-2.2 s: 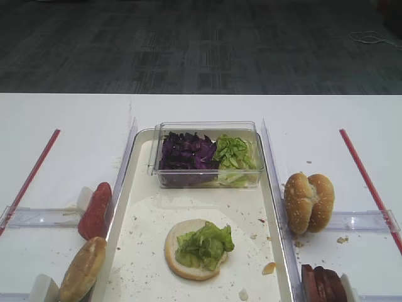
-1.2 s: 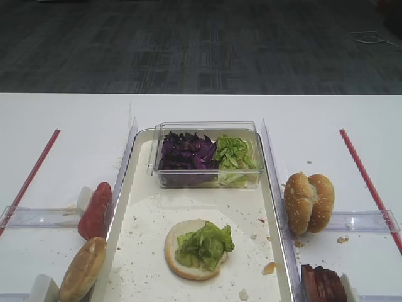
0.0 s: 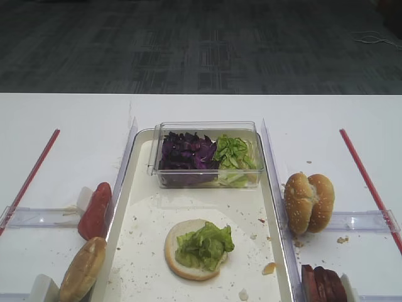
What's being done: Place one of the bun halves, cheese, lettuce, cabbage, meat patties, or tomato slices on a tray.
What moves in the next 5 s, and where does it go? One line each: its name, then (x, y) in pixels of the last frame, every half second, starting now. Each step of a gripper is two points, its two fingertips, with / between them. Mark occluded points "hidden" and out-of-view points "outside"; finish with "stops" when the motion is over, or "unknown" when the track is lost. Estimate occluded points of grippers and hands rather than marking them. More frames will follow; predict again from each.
robot's left gripper: outside outside outside outside outside/(2, 206) outside/(17, 189) (21, 174)/(53, 178) (77, 183)/(107, 191) (88, 190)/(117, 199) (93, 202)/(118, 209) (98, 200)/(117, 206)

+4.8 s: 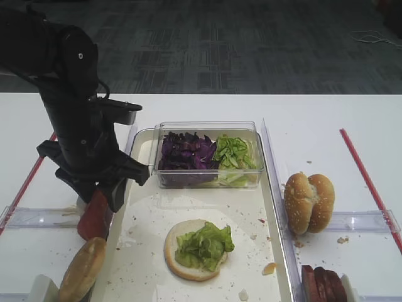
red tomato slice: (97, 209) (97, 210) (97, 210) (97, 209) (97, 200) (109, 197) (190, 219) (211, 214) (206, 234) (200, 245) (194, 249)
robot's left gripper: (95, 201)/(118, 207) (98, 200)/(117, 205) (99, 210)/(115, 215) (99, 210)/(105, 212) (101, 207)/(102, 207) (113, 193)/(114, 194) (191, 219)/(192, 219) (219, 214)/(220, 214) (217, 231)/(218, 231) (200, 244)/(203, 244) (188, 239)/(216, 246)

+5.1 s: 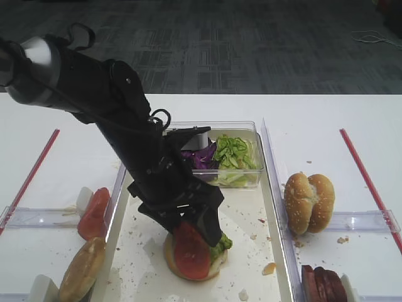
robot's left gripper: (188, 238)/(216, 245) (181, 211)/(211, 219) (180, 174)/(211, 182) (106, 167)/(136, 184) (66, 155)/(100, 163) outside/(15, 149) outside/(4, 172) outside outside outside outside

